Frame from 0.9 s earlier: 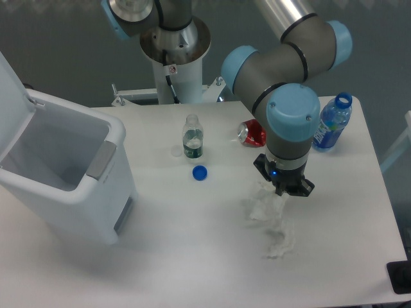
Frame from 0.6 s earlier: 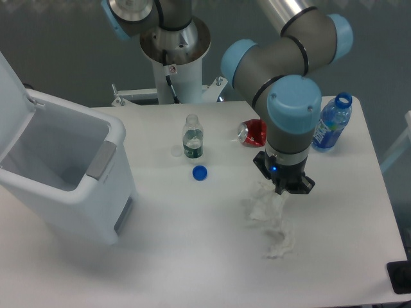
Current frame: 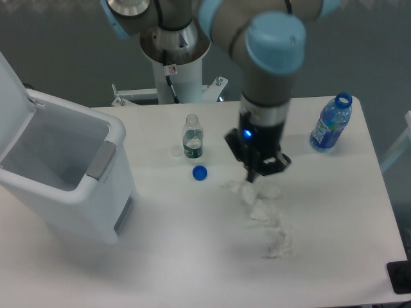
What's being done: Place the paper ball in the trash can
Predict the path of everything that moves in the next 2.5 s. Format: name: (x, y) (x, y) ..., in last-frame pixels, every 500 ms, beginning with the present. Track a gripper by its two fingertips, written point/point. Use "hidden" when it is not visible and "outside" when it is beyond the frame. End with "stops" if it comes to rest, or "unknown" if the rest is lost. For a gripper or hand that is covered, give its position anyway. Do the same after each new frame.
crumpled white paper ball: (241, 192) (163, 164) (76, 130) hidden hidden hidden
gripper: (255, 177)/(255, 177) (181, 147)/(181, 147) (88, 114)/(88, 114) (87, 126)/(58, 103) (102, 129)/(66, 103) (222, 159)/(184, 141)

